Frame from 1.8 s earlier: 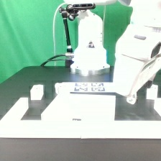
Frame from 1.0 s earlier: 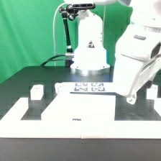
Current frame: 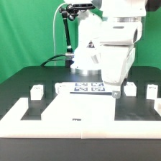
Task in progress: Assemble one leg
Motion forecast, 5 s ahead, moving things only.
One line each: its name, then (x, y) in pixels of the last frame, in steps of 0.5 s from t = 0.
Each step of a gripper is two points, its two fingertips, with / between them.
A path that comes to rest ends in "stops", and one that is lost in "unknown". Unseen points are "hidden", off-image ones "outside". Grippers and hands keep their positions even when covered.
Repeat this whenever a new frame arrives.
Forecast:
white square tabletop: (83, 108) (83, 108) (83, 108) (83, 108) (82, 108) (81, 107) (80, 107) (82, 108) (86, 108) (93, 109) (119, 111)
gripper: (118, 96)/(122, 86) (102, 96)/(105, 87) (97, 96)/(101, 88) (90, 97)/(94, 88) (89, 105)/(93, 97) (88, 107)/(92, 99) (90, 103)/(90, 102) (90, 103)/(90, 102) (91, 103)/(91, 102) (94, 103)/(94, 102) (121, 104)/(120, 103)

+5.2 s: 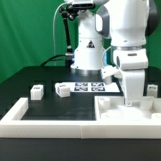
gripper: (128, 105)/(127, 104) (128, 105)/(128, 104) (130, 109)/(126, 100) (131, 105)/(127, 96) (131, 91)/(129, 84) (127, 92)/(136, 86) (128, 92)/(145, 87) (134, 89)/(156, 86) (137, 89)/(160, 87) (138, 88)/outside (135, 87)/(159, 86)

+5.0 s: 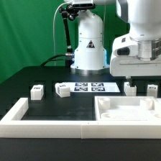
white table leg with tags: (152, 92) (152, 92) hidden hidden hidden hidden hidden (147, 73) (149, 76) (152, 75) (151, 76)
gripper: (135, 87)/(159, 86) (140, 85)/outside (140, 88)/outside (140, 92)/outside (145, 93)/(158, 93) (147, 93)/(157, 93) (143, 77)/(153, 77) (144, 73)/(155, 72) (144, 73)/(155, 72) (146, 74)/(158, 72) (148, 67)/(160, 65)

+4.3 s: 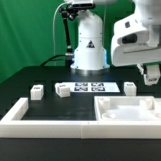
white table leg with tags: (152, 75) (151, 76) (151, 76) (151, 77) (153, 82) (157, 90) (159, 97) (159, 100) stops
gripper: (146, 73)/(158, 71) (146, 71)/(158, 69) (150, 69)/outside (144, 69)/(156, 67) (145, 71)/(157, 69) (150, 83)/outside (153, 89)/outside (154, 93)/outside (151, 93)/outside (146, 94)/outside (144, 94)/outside

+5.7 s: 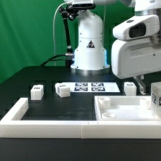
gripper: (148, 92)/outside (148, 94)/outside (154, 93)/outside (153, 92)/outside (159, 91)/outside (157, 90)/outside (146, 92)/outside (146, 95)/outside (144, 97)/outside (152, 95)/outside (153, 94)/outside

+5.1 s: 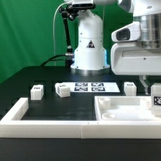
gripper: (154, 94)/outside (157, 93)/outside (154, 92)/outside (145, 93)/outside (147, 95)/outside (149, 96)/outside (154, 96)/outside (155, 95)/outside (155, 95)/outside (158, 94)/outside (152, 93)/outside

